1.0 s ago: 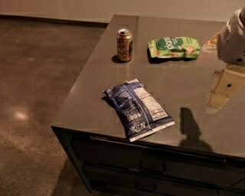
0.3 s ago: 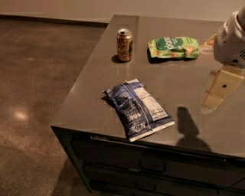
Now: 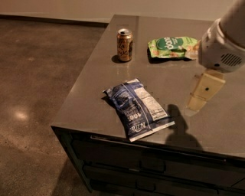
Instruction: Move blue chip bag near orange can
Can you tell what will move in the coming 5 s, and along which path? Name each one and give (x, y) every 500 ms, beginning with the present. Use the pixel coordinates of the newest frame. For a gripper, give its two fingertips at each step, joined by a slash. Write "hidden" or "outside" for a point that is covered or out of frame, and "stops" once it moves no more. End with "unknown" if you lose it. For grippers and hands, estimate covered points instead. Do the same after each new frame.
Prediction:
blue chip bag: (138, 109) (138, 109) (138, 109) (138, 109) (136, 106) (133, 100) (129, 88) (125, 77) (122, 69) (129, 65) (130, 64)
robot gripper: (189, 114)/(186, 56) (164, 118)/(166, 67) (143, 121)/(150, 80) (133, 123)/(141, 83) (130, 118)/(136, 91) (128, 108)/(131, 94) (125, 93)/(127, 83) (122, 78)/(123, 73) (119, 69)/(120, 65) (125, 64)/(126, 60) (124, 68)/(128, 53)

